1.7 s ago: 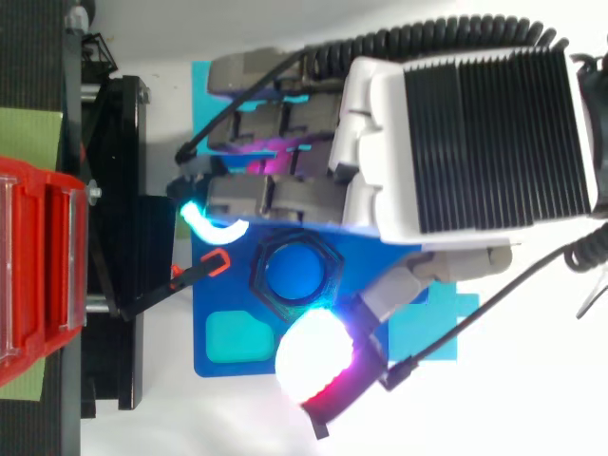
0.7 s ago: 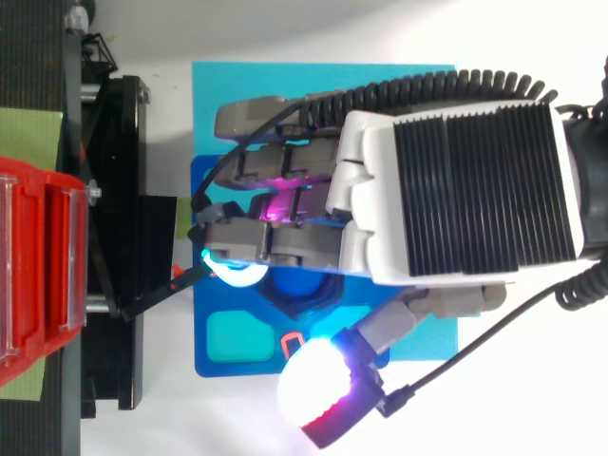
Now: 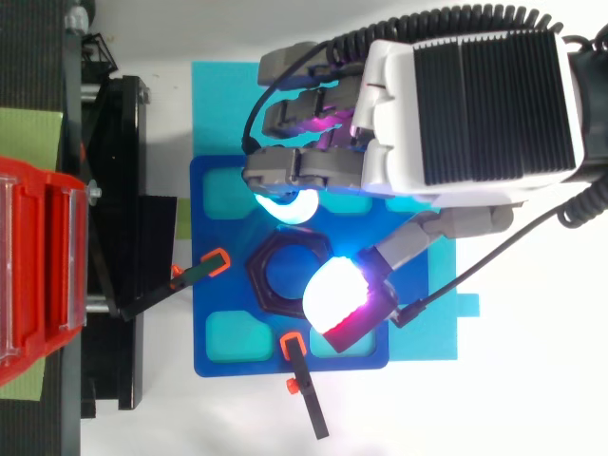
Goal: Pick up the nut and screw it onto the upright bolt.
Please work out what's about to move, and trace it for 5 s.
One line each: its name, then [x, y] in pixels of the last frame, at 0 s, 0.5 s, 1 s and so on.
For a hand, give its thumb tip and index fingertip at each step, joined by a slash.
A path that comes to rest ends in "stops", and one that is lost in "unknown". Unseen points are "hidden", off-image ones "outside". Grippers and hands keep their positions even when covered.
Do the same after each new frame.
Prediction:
five-fingered robot hand: [319, 312]/[290, 211] [314, 316]/[252, 189] [304, 364]/[221, 218] [302, 407]/[223, 264] [308, 391]/[231, 259] [314, 376]/[238, 255] [324, 343]/[270, 230] [327, 318]/[298, 204] [309, 338]/[248, 203] [292, 374]/[210, 233] [294, 384]/[215, 252]

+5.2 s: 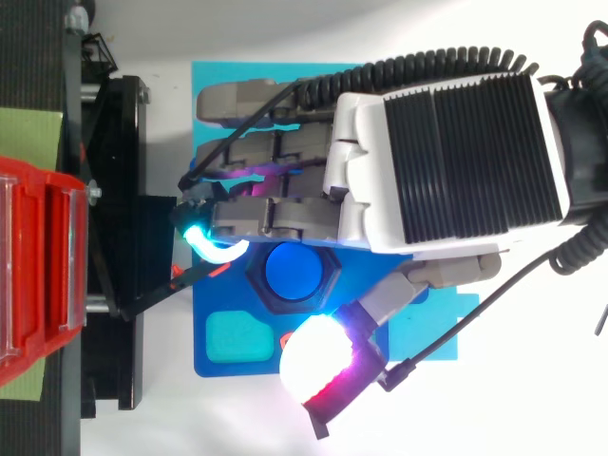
five-fingered robot hand: [297, 382]/[220, 253] [308, 356]/[250, 236] [320, 330]/[280, 219] [331, 297]/[296, 196] [322, 313]/[260, 196] [309, 353]/[236, 230] [304, 381]/[232, 256] [313, 357]/[254, 240] [326, 316]/[287, 215] [323, 331]/[246, 224] [318, 352]/[212, 243]

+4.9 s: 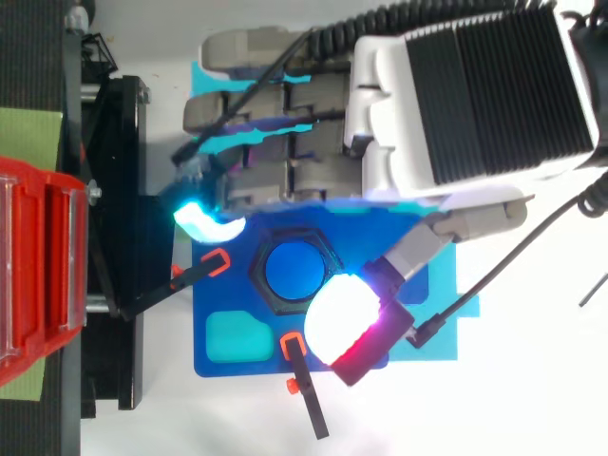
five-fingered robot hand: [321, 343]/[213, 231] [307, 386]/[208, 291] [309, 379]/[228, 288] [318, 348]/[245, 259] [326, 320]/[263, 232] [331, 308]/[284, 214] [328, 326]/[280, 228] [318, 353]/[252, 249] [298, 372]/[209, 266] [283, 377]/[198, 275] [281, 375]/[210, 279]

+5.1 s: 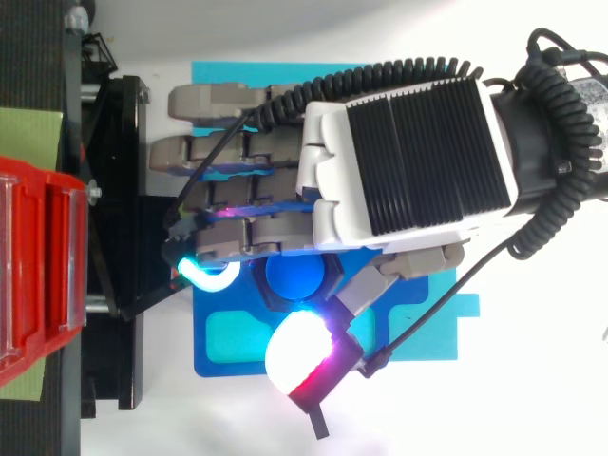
five-fingered robot hand: [281, 374]/[212, 279] [283, 364]/[226, 272] [295, 337]/[238, 249] [309, 297]/[247, 208] [312, 276]/[227, 176] [291, 320]/[196, 210] [293, 341]/[206, 240] [296, 339]/[230, 246] [298, 330]/[244, 240] [300, 319]/[256, 228] [313, 290]/[286, 202]

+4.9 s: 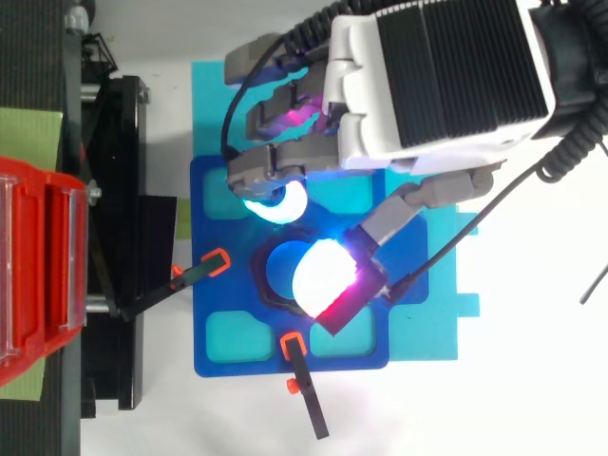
five-fingered robot hand: [308, 298]/[279, 212] [333, 257]/[312, 163] [321, 259]/[259, 146] [296, 289]/[223, 166] [291, 326]/[222, 203] [296, 339]/[236, 219] [301, 334]/[249, 218] [306, 330]/[261, 216] [313, 322]/[266, 207] [321, 311]/[259, 184] [313, 332]/[232, 202]

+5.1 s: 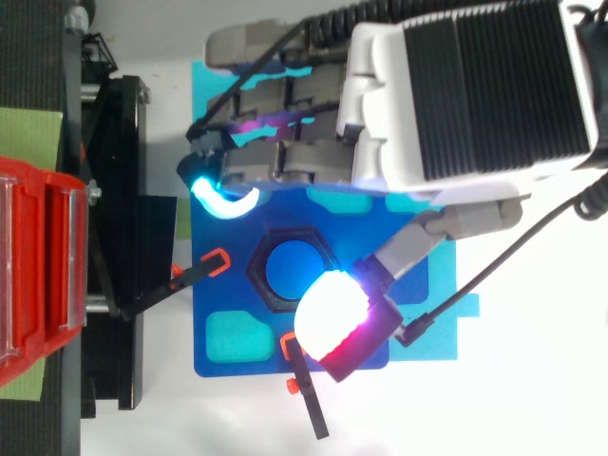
five-fingered robot hand: [311, 338]/[226, 207] [318, 385]/[236, 259] [328, 353]/[258, 234] [337, 322]/[280, 209] [347, 291]/[302, 184] [351, 274]/[259, 143] [328, 353]/[228, 224] [327, 361]/[224, 239] [326, 368]/[219, 253] [325, 375]/[215, 268] [329, 376]/[224, 274]

